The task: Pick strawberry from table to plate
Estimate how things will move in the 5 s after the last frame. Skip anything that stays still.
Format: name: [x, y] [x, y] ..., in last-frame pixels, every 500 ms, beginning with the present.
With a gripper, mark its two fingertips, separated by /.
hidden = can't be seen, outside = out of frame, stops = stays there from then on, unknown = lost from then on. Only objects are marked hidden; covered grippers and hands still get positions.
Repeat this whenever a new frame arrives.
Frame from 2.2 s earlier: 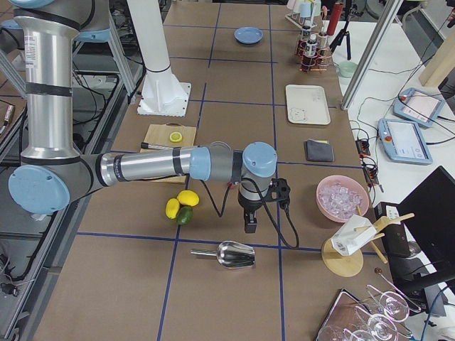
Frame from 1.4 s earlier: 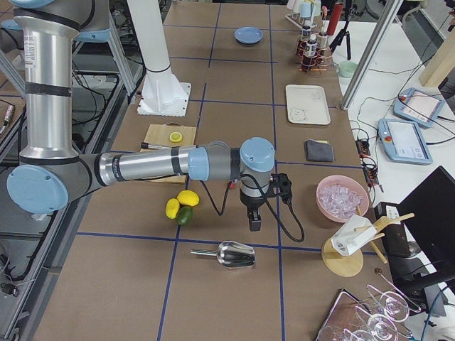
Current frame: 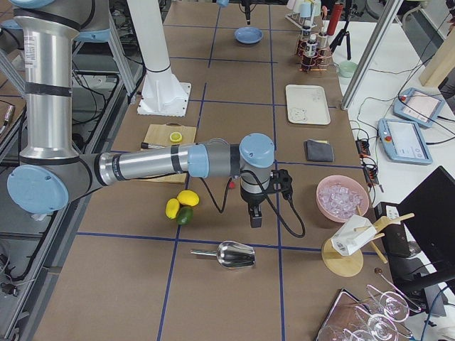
blue plate: [248, 35] [248, 35] [248, 35] [249, 34] [250, 34] [253, 41] [256, 55] [259, 69] [251, 83] [243, 97] [242, 100]
robot's left gripper: [248, 20]/[247, 25] [247, 24]/[247, 29] [247, 27]/[246, 32] [247, 31]/[247, 33] [249, 28]/[249, 29] [261, 17]/[261, 18] [267, 32]/[267, 33] [247, 69]/[247, 69] [235, 88]/[236, 88] [234, 80]/[240, 84] [247, 59]/[253, 64]
robot's right gripper: [250, 200]/[254, 224] [250, 200]/[254, 224] [250, 200]/[254, 224] [251, 199]/[255, 223] [251, 197]/[255, 221] [251, 196]/[256, 220] [251, 196]/[256, 220] [252, 194]/[256, 218] [252, 191]/[257, 215] [255, 177]/[259, 200] [252, 149]/[253, 168]

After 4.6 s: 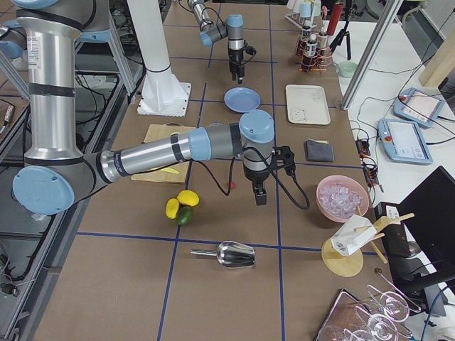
small red strawberry: [231, 185] [231, 185] [231, 185] [231, 185] [231, 185] [231, 185] [231, 185] [231, 185] [232, 183] [234, 174] [248, 138]
robot's left gripper: [237, 75]/[243, 79] [249, 56]/[254, 61] [256, 45]/[260, 50] stops
robot's right gripper: [255, 170]/[258, 192] [250, 147]/[252, 166] [243, 148]/[244, 165] [240, 161]/[242, 177] [235, 171]/[237, 187] [233, 175]/[235, 190] [231, 179]/[233, 188] [231, 180]/[232, 188] [230, 182]/[231, 189] [233, 171]/[234, 176] [247, 136]/[249, 141]

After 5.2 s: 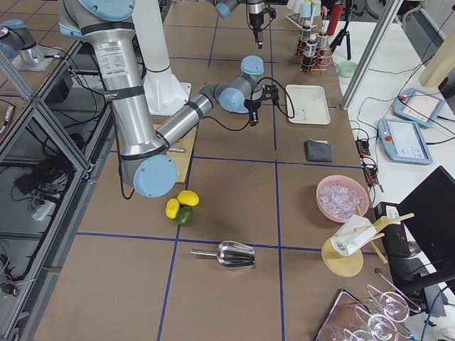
small red strawberry: [254, 124] [253, 107] [250, 97] [245, 101] [245, 104] [248, 105] stops
robot's left gripper: [257, 44]/[259, 50] [256, 44]/[258, 50] [256, 44]/[257, 50] [256, 43]/[257, 50] [256, 43]/[257, 50] [257, 42]/[258, 48] [266, 26]/[265, 33] [268, 2]/[265, 10] outside outside/[250, 1] outside
robot's right gripper: [252, 121]/[253, 126] [254, 94]/[254, 98] [248, 94]/[249, 98] [241, 97]/[241, 101] [242, 90]/[242, 101] [247, 87]/[247, 99] [262, 97]/[265, 110] [273, 135]/[280, 152] [257, 190]/[265, 212] [251, 212]/[258, 238] [255, 210]/[260, 236]

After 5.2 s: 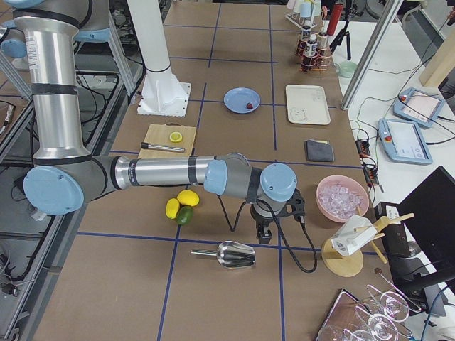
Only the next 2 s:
robot's right gripper: [255, 210]/[260, 236] [254, 212]/[259, 238] [254, 220]/[259, 246] stops

